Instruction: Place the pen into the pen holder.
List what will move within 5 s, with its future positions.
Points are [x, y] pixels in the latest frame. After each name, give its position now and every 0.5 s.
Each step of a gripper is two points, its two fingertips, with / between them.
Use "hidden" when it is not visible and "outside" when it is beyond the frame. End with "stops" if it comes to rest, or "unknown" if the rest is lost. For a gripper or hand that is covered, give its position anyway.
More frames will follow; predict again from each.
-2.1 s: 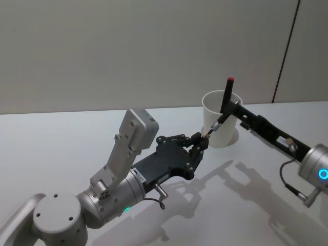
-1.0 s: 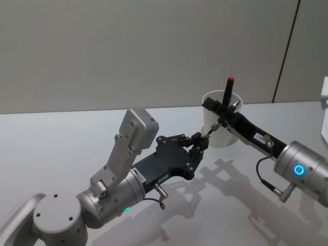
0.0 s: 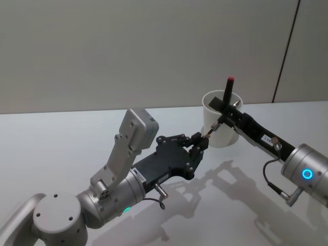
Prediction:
robot's left gripper: [200, 138]/[205, 142] [200, 138]/[205, 142] [200, 138]/[205, 142] [200, 138]/[205, 142] [200, 138]/[205, 142] [200, 138]/[205, 142] [200, 138]/[205, 142] [200, 138]/[205, 142] [200, 138]/[205, 142] [196, 133]/[211, 146] [190, 128]/[217, 152]
robot's right gripper: [213, 100]/[228, 116] [214, 99]/[228, 115] [215, 98]/[230, 114] [215, 98]/[230, 114] [220, 98]/[234, 115] [221, 98]/[234, 115] [222, 100]/[231, 111] [227, 105]/[229, 108] stops

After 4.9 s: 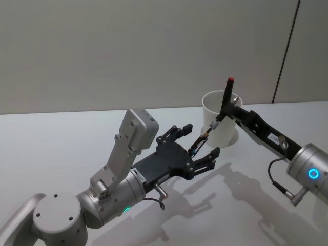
black and silver pen: [212, 127] [216, 125] [234, 111] [248, 91] [253, 73] [252, 67] [247, 67] [242, 73] [235, 85] [231, 95] [229, 105]
robot's right gripper: [227, 105]/[229, 108] [232, 103]/[234, 105] [252, 92]/[254, 94] [268, 69]/[270, 71] [271, 51]/[274, 53] [267, 45]/[270, 46] [260, 45]/[264, 45] [249, 53]/[253, 52] [240, 64]/[245, 62] [233, 74]/[237, 73] [225, 79]/[239, 73]

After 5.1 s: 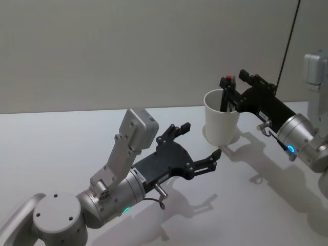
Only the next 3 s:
robot's left gripper: [190, 127]/[218, 153] [190, 127]/[218, 153] [189, 127]/[218, 152] [170, 111]/[200, 133] [144, 92]/[176, 110] [136, 86]/[169, 103] [136, 86]/[169, 103]
robot's right gripper: [223, 80]/[240, 72] [221, 80]/[250, 69] [236, 77]/[267, 67] [240, 89]/[271, 79] [247, 107]/[281, 96] [252, 114]/[287, 103] [252, 114]/[287, 103]

